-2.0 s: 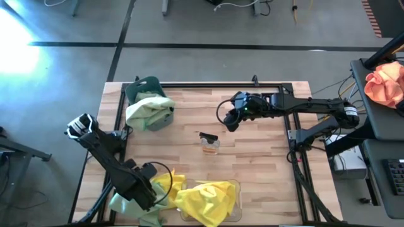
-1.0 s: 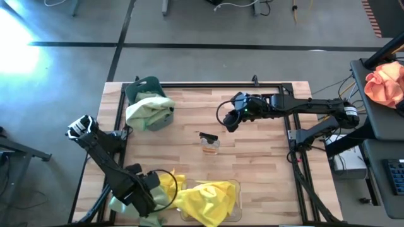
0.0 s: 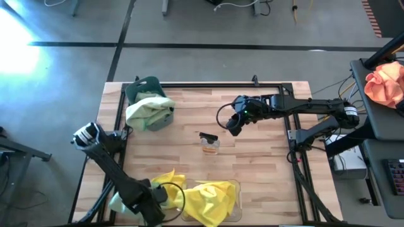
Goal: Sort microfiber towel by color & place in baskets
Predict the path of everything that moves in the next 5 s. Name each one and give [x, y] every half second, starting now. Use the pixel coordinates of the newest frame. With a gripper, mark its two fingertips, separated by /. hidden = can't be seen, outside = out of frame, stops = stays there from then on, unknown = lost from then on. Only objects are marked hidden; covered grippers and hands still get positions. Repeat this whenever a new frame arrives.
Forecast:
light green microfiber towel: [140, 204] [140, 204] [140, 204] [140, 203] [148, 198] [159, 193] [169, 187] [161, 155] [147, 117] [143, 103] [145, 103]
robot's left gripper: [150, 204]/[152, 211] [149, 202]/[150, 209] [150, 201]/[151, 208] [150, 205]/[150, 205] [150, 205]/[150, 205] [161, 198]/[161, 198] [170, 185]/[170, 185] [168, 151]/[168, 151] [144, 108]/[144, 108] [126, 94]/[126, 94] [135, 100]/[136, 100]

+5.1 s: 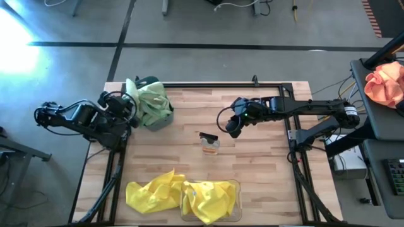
robot's left gripper: [135, 99]/[135, 100] [127, 94]/[132, 97] [129, 98]/[134, 102] [146, 131]/[149, 135] [148, 153]/[149, 158] [154, 175]/[155, 180] [159, 179]/[161, 184] [162, 185]/[165, 190] [161, 187]/[165, 194] [161, 186]/[165, 191] [168, 189]/[168, 190]
robot's right gripper: [228, 121]/[230, 119] [228, 121]/[230, 119] [228, 121]/[230, 119] [226, 121]/[227, 119] [218, 125]/[220, 123] [219, 137]/[221, 134] [224, 148]/[224, 146] stops

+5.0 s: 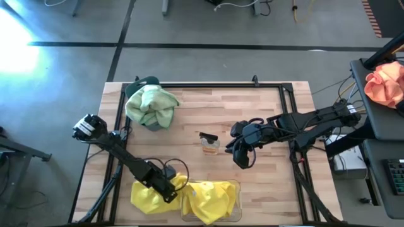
yellow microfiber towel: [158, 194] [170, 182] [194, 176] [203, 186] [209, 193] [211, 195] [213, 197] stops
robot's left gripper: [168, 189]/[168, 190] [171, 179]/[171, 179] [189, 170]/[189, 170] [210, 190]/[210, 190] [213, 197]/[213, 198] [210, 197]/[214, 203] [207, 180]/[210, 186] [181, 149]/[184, 156] [156, 127]/[159, 133] [144, 130]/[146, 136] [144, 135]/[143, 141]
robot's right gripper: [225, 151]/[226, 148] [225, 151]/[226, 148] [226, 151]/[226, 148] [230, 151]/[231, 147] [234, 150]/[234, 147] [234, 150]/[235, 147] [232, 148]/[233, 145] [228, 147]/[228, 143] [228, 148]/[228, 144] [228, 147]/[228, 144] [224, 154]/[223, 150]

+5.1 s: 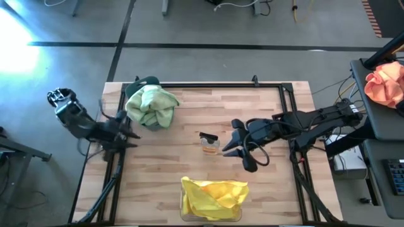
robot's left gripper: [141, 139]/[140, 145] [124, 152]/[119, 158] [118, 154]/[112, 159] [120, 156]/[114, 162] [120, 155]/[114, 161] [120, 156]/[114, 161] [124, 160]/[118, 165] [130, 166]/[124, 171] [133, 168]/[127, 173] [134, 169]/[129, 174] [135, 170]/[130, 175]
robot's right gripper: [223, 155]/[223, 151] [222, 165]/[220, 161] [235, 165]/[232, 162] [246, 162]/[243, 159] [262, 158]/[259, 155] [265, 157]/[262, 154] [267, 157]/[265, 155] [267, 158]/[264, 155] [266, 158]/[263, 155] stops

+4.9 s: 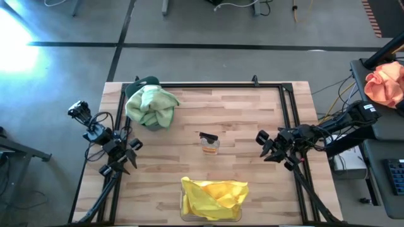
robot's right gripper: [264, 159]/[261, 157] [260, 161]/[258, 159] [256, 164]/[253, 161] [256, 164]/[253, 161] [259, 163]/[256, 160] [261, 164]/[258, 161] [265, 162]/[263, 159] stops

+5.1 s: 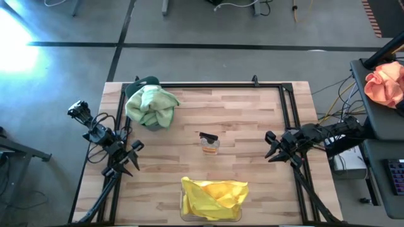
robot's left gripper: [138, 172]/[133, 177] [142, 167]/[137, 172] [149, 158]/[145, 163] [149, 155]/[145, 160] [150, 151]/[146, 156] [154, 143]/[151, 148] [156, 134]/[154, 139] stops
robot's right gripper: [267, 162]/[264, 159] [267, 162]/[264, 159] [267, 162]/[264, 159] [267, 162]/[264, 159] [267, 162]/[264, 159] [267, 162]/[264, 159] [267, 162]/[264, 159] [267, 162]/[264, 159] [267, 162]/[264, 159] [267, 162]/[264, 159] [260, 154]/[259, 151]

